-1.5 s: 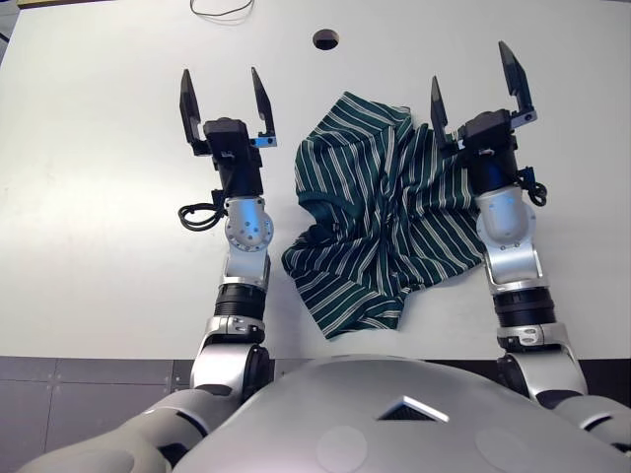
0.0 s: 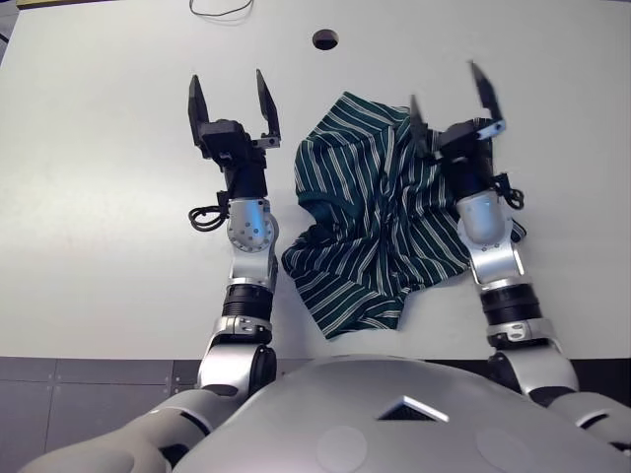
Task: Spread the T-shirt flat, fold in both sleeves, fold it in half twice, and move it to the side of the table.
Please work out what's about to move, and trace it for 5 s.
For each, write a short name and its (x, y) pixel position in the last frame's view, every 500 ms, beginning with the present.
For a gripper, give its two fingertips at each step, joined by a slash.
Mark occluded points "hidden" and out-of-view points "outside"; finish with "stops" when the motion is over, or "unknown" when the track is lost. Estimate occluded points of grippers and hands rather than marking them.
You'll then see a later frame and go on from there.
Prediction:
green striped T-shirt: (392, 212) (405, 189) (418, 166) (418, 166) (417, 166) (416, 194) (401, 214) (393, 211) (386, 208) (393, 204) (420, 187)
left gripper: (195, 75)/(258, 69) (176, 52)/(246, 45) (158, 30)/(233, 22) (223, 41)/(278, 71) (254, 39)/(297, 88) (266, 41)/(303, 92) (305, 84)/(320, 131) (318, 100)/(308, 143) (318, 33)/(322, 66) (156, 0)/(249, 3) (155, 17)/(228, 34)
right gripper: (413, 95)/(471, 61) (443, 92)/(490, 58) (473, 89)/(509, 54) (472, 176)/(501, 135) (448, 234)/(457, 196) (371, 270)/(369, 252) (335, 231)/(345, 169) (389, 122)/(433, 41) (423, 47)/(475, 13) (431, 106)/(452, 67) (500, 99)/(544, 70)

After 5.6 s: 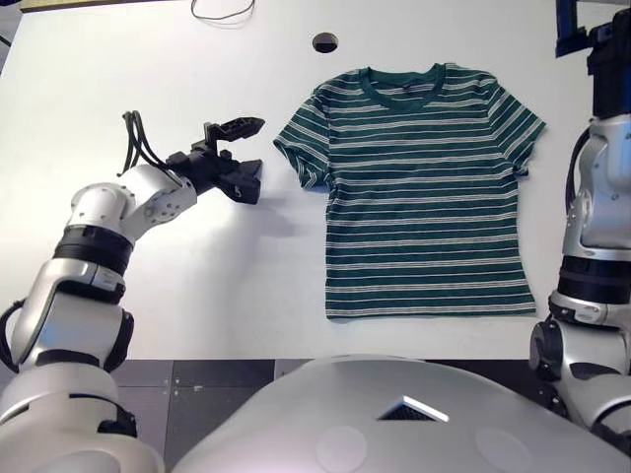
left gripper: (264, 121)/(262, 162) (305, 106)/(300, 150) (298, 117)/(295, 145) (289, 128)/(289, 134) (304, 120)/(304, 124) (344, 115)/(344, 119) (360, 97)/(367, 115) (332, 50)/(348, 83) (323, 44)/(342, 81) (319, 48)/(340, 86) (315, 52)/(337, 90)
right gripper: (562, 0)/(629, 0) (532, 0)/(621, 0) (532, 0)/(621, 0) (534, 0)/(625, 0) (552, 10)/(629, 6) (587, 35)/(629, 22) (599, 103)/(618, 78) (560, 146)/(580, 103) (546, 144)/(560, 111) (538, 132)/(546, 115) (530, 119)/(533, 115)

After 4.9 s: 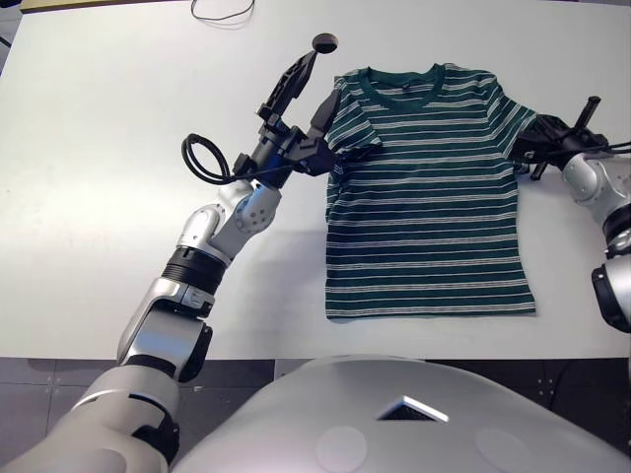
green striped T-shirt: (429, 190) (428, 189) (429, 188) (423, 192) (420, 194) (419, 196) (418, 197) (416, 197) (412, 196) stops
left gripper: (315, 51)/(338, 90) (311, 54)/(334, 91) (302, 60)/(327, 95) (300, 64)/(326, 98) (298, 98)/(319, 131) (295, 152)/(308, 184) (293, 206)/(297, 236) (328, 250)/(324, 279) (352, 281)/(342, 309) (350, 304)/(347, 313) (343, 287)/(343, 290)
right gripper: (531, 121)/(534, 117) (525, 111)/(529, 107) (541, 75)/(545, 71) (490, 95)/(493, 91) (489, 129)/(497, 118) (521, 172)/(537, 149) (554, 215)/(578, 179) (521, 271)/(519, 243) (497, 291)/(486, 264) (483, 297)/(480, 288) (479, 284)/(479, 280)

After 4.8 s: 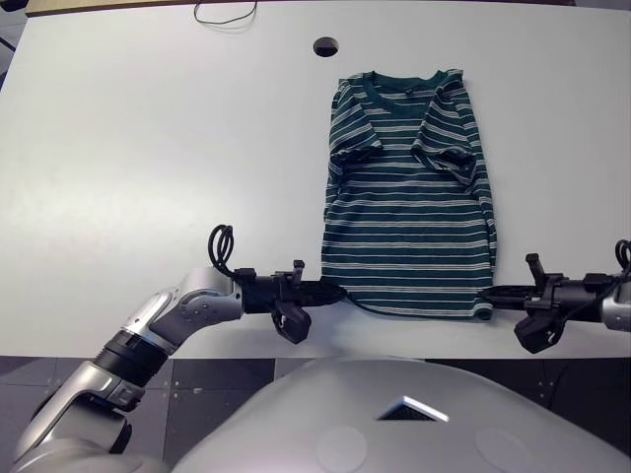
green striped T-shirt: (409, 197) (408, 187) (409, 160) (410, 133) (411, 120) (410, 125) (387, 171) (346, 234) (347, 217) (361, 198) (385, 176)
left gripper: (346, 292)/(346, 295) (339, 279)/(339, 282) (337, 197)/(337, 200) (335, 114)/(335, 118) (313, 41)/(327, 58) (250, 25)/(289, 55) (180, 62)/(230, 78) (154, 65)/(209, 80) (174, 55)/(228, 73) (210, 70)/(251, 90) (266, 121)/(279, 146)
right gripper: (479, 297)/(478, 293) (479, 264)/(480, 260) (481, 184)/(483, 179) (483, 103)/(486, 99) (483, 57)/(500, 39) (477, 97)/(502, 60) (418, 206)/(421, 181) (334, 260)/(324, 234) (352, 192)/(345, 154) (387, 168)/(386, 130) (437, 213)/(440, 179)

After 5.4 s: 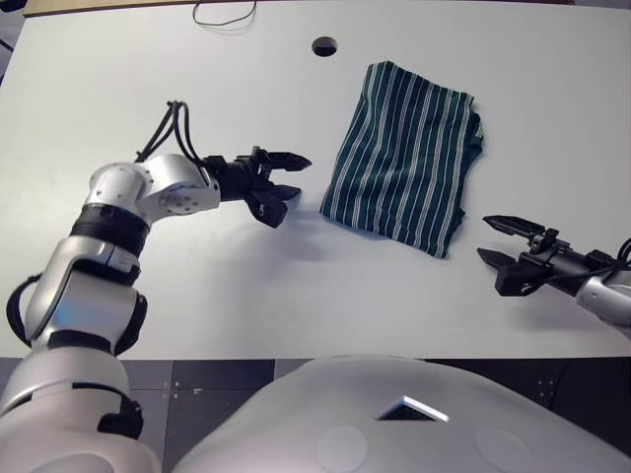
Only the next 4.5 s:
green striped T-shirt: (404, 160) (408, 157) (410, 155) (404, 172) (393, 202) (396, 190) (394, 165) (389, 157) (388, 151) (387, 147)
left gripper: (312, 163)/(301, 191) (349, 177)/(335, 199) (354, 184)/(348, 194) (346, 210)/(345, 213) (335, 248)/(335, 251) (339, 224)/(339, 227) (330, 162)/(331, 166) (307, 127)/(316, 133) (265, 92)/(292, 105) (240, 71)/(277, 88)
right gripper: (477, 249)/(483, 219) (447, 234)/(442, 202) (441, 223)/(436, 208) (445, 234)/(445, 230) (451, 257)/(451, 253) (463, 198)/(464, 195) (458, 140)/(462, 131) (428, 141)/(438, 117) (385, 151)/(402, 113) (359, 158)/(381, 110)

